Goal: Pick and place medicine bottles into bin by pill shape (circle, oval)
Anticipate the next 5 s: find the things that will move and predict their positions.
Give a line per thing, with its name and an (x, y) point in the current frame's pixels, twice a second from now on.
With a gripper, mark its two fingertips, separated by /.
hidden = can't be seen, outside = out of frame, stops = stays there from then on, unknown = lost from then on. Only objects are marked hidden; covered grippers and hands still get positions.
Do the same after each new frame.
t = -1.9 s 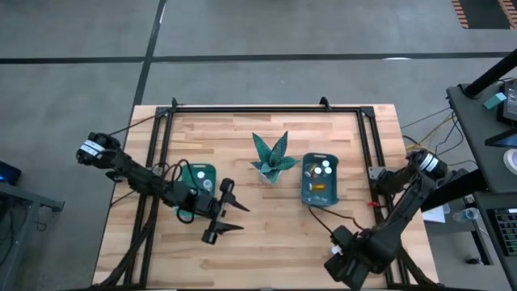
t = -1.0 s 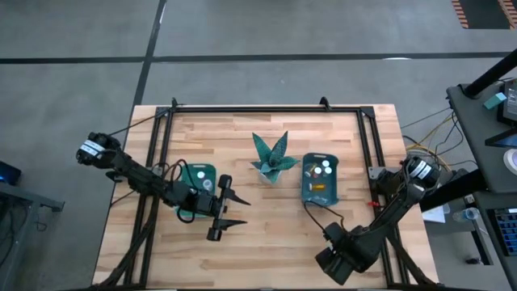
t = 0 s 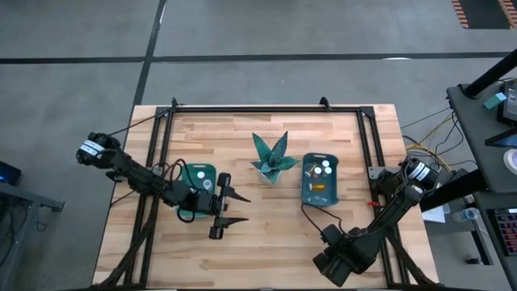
clear medicine bottle with white cap: hidden hidden (301, 220) (279, 216) (270, 210) (270, 210) (269, 210) (267, 215) (265, 221) stops
robot's left gripper: (251, 203)/(248, 219) (252, 198)/(251, 214) (257, 196)/(256, 210) (257, 203)/(256, 215) (257, 204)/(256, 217) (267, 208)/(266, 220) (269, 212)/(268, 221) (269, 213)/(268, 218) (268, 224)/(266, 229) stops
robot's right gripper: (332, 254)/(336, 250) (321, 238)/(325, 233) (299, 222)/(301, 217) (278, 218)/(280, 211) (270, 212)/(271, 206) (270, 213)/(271, 206) (269, 213)/(270, 206) (270, 215)/(271, 203) (285, 224)/(285, 209) (273, 228)/(273, 214) (263, 230)/(263, 216)

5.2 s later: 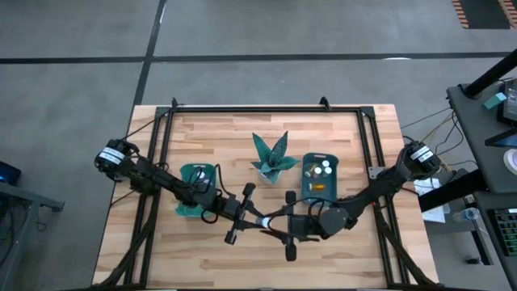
clear medicine bottle with white cap: (264, 222) (264, 223) (265, 224) (277, 217) (282, 214) (282, 212) (282, 211) (277, 208) (243, 197) (216, 187) (208, 187)
robot's left gripper: (269, 222)/(267, 227) (269, 222)/(267, 227) (269, 220)/(266, 229) (271, 216)/(265, 233) (283, 206)/(280, 222) (286, 206)/(285, 218) (286, 209)/(285, 215) (282, 206)/(282, 213) (248, 194)/(250, 199) (214, 185)/(216, 190) (208, 187)/(209, 192)
robot's right gripper: (260, 230)/(260, 217) (259, 226)/(259, 218) (259, 225)/(259, 219) (272, 221)/(272, 215) (280, 216)/(281, 210) (280, 216)/(281, 210) (280, 215)/(280, 209) (280, 218)/(282, 205) (284, 211)/(286, 196) (280, 209)/(283, 195) (280, 208)/(283, 194)

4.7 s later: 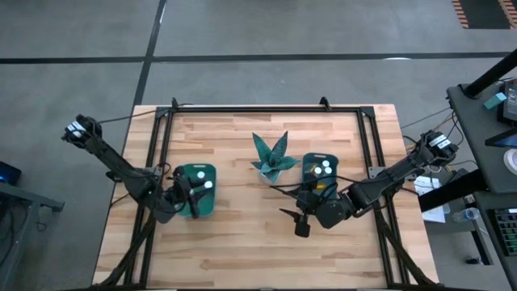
robot's left gripper: (210, 183)/(212, 187) (208, 188)/(209, 192) (208, 187)/(210, 192) (208, 186)/(211, 193) (211, 187)/(213, 195) (231, 201)/(231, 211) (238, 170)/(238, 179) (213, 156)/(213, 159) (199, 159)/(199, 159) (201, 163)/(201, 163) (206, 168)/(206, 168)
robot's right gripper: (280, 209)/(283, 194) (280, 208)/(283, 194) (280, 208)/(283, 194) (280, 208)/(283, 194) (280, 210)/(283, 196) (279, 218)/(279, 204) (282, 194)/(281, 180) (311, 169)/(312, 155) (329, 163)/(331, 150) (331, 164)/(333, 152) (326, 169)/(327, 158)

